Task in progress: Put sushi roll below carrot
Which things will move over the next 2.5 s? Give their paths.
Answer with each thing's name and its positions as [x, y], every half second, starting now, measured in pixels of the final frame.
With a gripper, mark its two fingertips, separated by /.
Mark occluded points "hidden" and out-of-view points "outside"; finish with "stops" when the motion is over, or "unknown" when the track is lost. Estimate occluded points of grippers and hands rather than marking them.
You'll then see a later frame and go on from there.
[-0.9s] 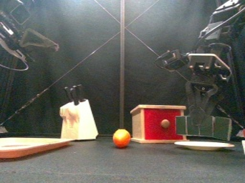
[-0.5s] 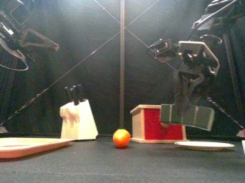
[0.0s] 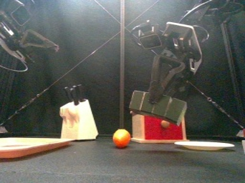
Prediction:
green toy sushi roll: [158, 108] [150, 106] [144, 107] [144, 125] [139, 141] [137, 142]
robot's right gripper: [160, 89]/[166, 98] [148, 76]/[152, 89] [145, 79]/[146, 91] [146, 94]/[145, 103] [144, 96]/[144, 105] [144, 98]/[145, 105]

